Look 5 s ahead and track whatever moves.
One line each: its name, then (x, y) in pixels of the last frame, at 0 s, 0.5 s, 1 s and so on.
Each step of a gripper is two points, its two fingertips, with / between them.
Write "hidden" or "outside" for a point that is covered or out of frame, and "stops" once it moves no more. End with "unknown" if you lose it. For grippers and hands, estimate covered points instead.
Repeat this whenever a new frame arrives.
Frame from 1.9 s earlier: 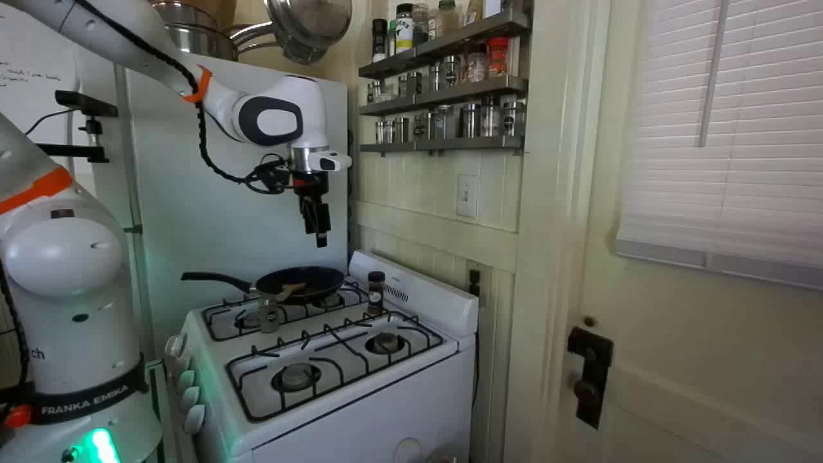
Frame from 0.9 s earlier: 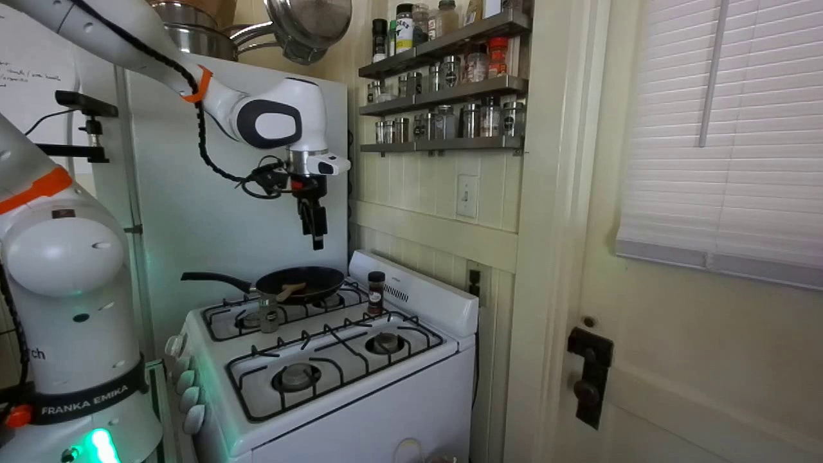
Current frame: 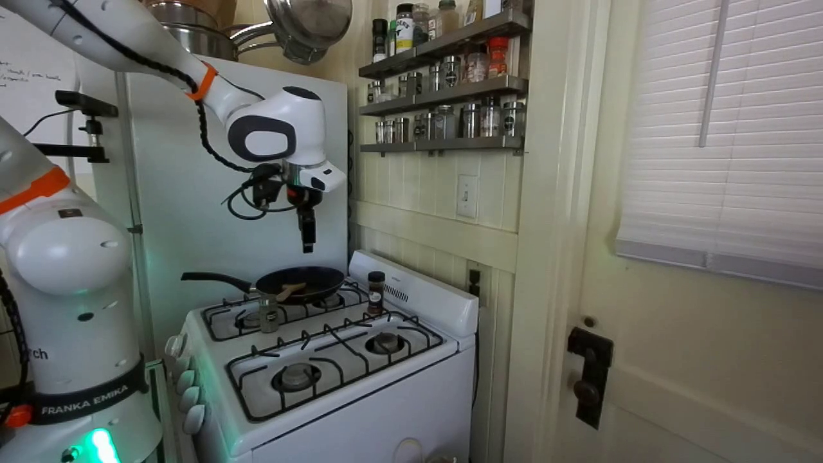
gripper: (309, 252)/(304, 232) (301, 253)/(294, 231) (296, 264)/(285, 236) (297, 263)/(285, 236) (319, 272)/(299, 247) (333, 283)/(309, 263) (332, 284)/(308, 264) (322, 290)/(298, 270) (310, 296)/(285, 275) (292, 299)/(269, 274) (285, 302)/(263, 276)

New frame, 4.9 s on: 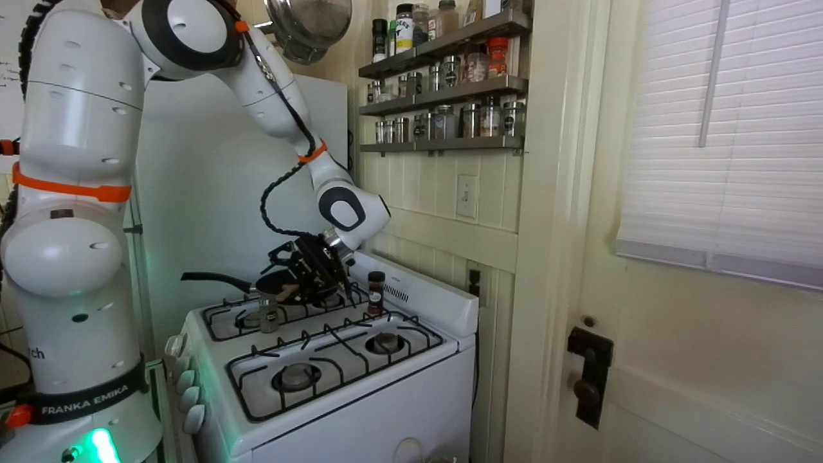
wooden spatula: (289, 291) (289, 291) (289, 291) (289, 291) (289, 291) (285, 290) (280, 281) (279, 277) (290, 286) (298, 296) (295, 295)
gripper: (286, 302)/(263, 275) (284, 306)/(264, 282) (292, 308)/(275, 289) (294, 307)/(279, 292) (291, 303)/(280, 291) (286, 296)/(281, 291) (287, 279)/(282, 274) (289, 271)/(284, 266) (298, 290)/(293, 284) (304, 297)/(299, 292) (301, 297)/(292, 289)

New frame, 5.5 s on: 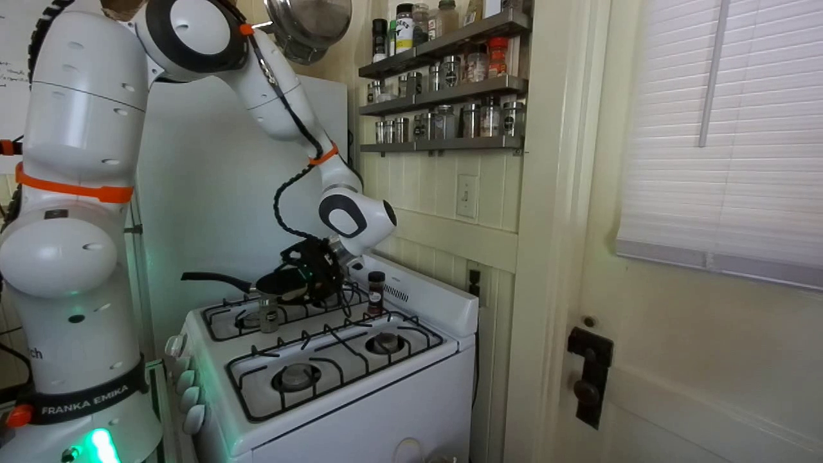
gripper: (296, 299)/(277, 273) (284, 300)/(268, 271) (280, 306)/(265, 277) (275, 304)/(265, 283) (279, 306)/(271, 289) (289, 307)/(283, 297) (294, 306)/(287, 297) (298, 300)/(291, 292) (298, 301)/(287, 289) (293, 300)/(283, 288) (289, 301)/(278, 288)

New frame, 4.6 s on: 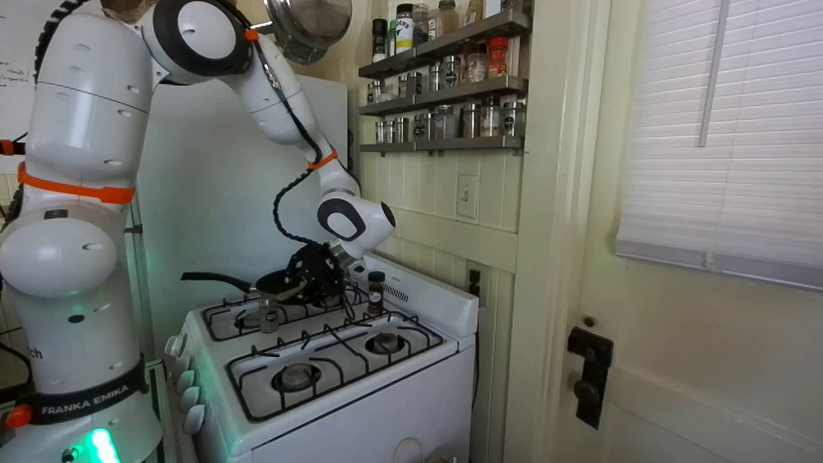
wooden spatula: (288, 293) (286, 293) (283, 294) (280, 295) (281, 289) (285, 280) (270, 256) (264, 256) (286, 269) (300, 277) (309, 279)
gripper: (291, 299)/(283, 290) (289, 303)/(277, 287) (282, 303)/(273, 290) (276, 301)/(271, 295) (278, 300)/(273, 294) (282, 289)/(277, 283) (259, 253)/(256, 246) (252, 237)/(249, 230) (277, 262)/(273, 256) (278, 264)/(274, 258) (291, 275)/(287, 269)

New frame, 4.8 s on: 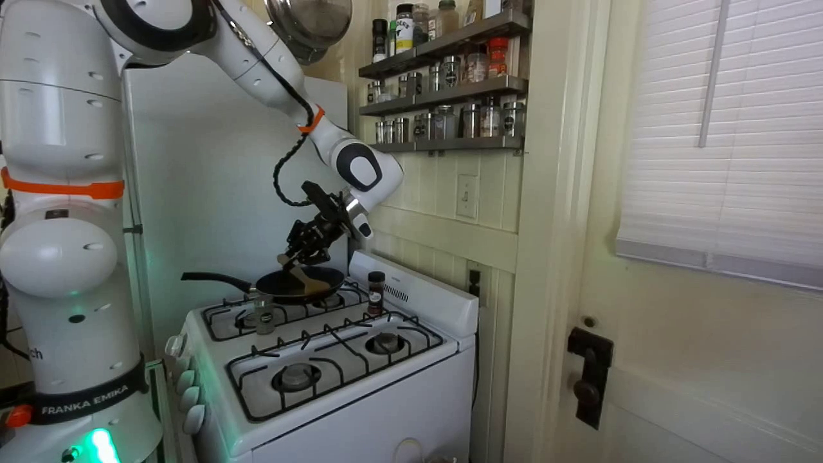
gripper: (286, 270)/(281, 264) (296, 281)/(292, 275) (298, 286)/(293, 280) (300, 287)/(294, 282) (293, 284)/(288, 278) (280, 279)/(277, 272) (283, 281)/(280, 274) (305, 284)/(301, 278) stops

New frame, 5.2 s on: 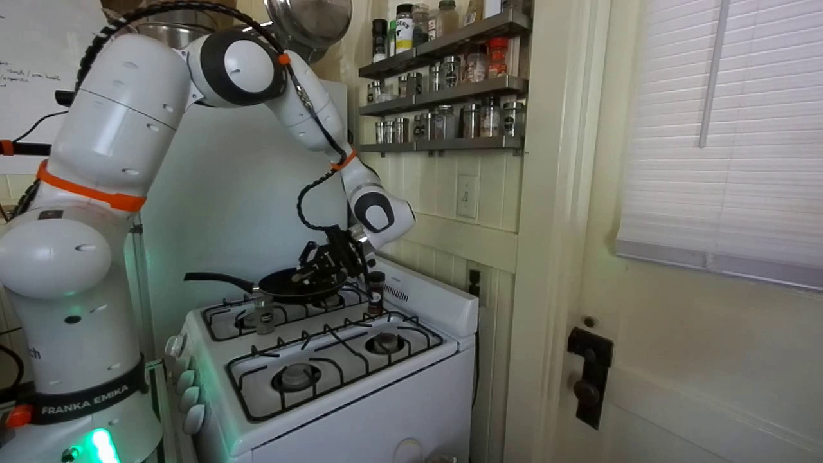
wooden spatula: (310, 277) (294, 277) (289, 280) (299, 281) (323, 278) (320, 278) (309, 279) (289, 274) (279, 274) (286, 277) (293, 280)
gripper: (296, 285)/(292, 278) (282, 278)/(279, 270) (278, 278)/(277, 270) (290, 273)/(288, 266) (309, 275)/(306, 269) (304, 282)/(300, 275) (293, 286)/(290, 279) (276, 277)/(273, 270) (267, 271)/(266, 263) (267, 273)/(267, 265) (273, 270)/(274, 262)

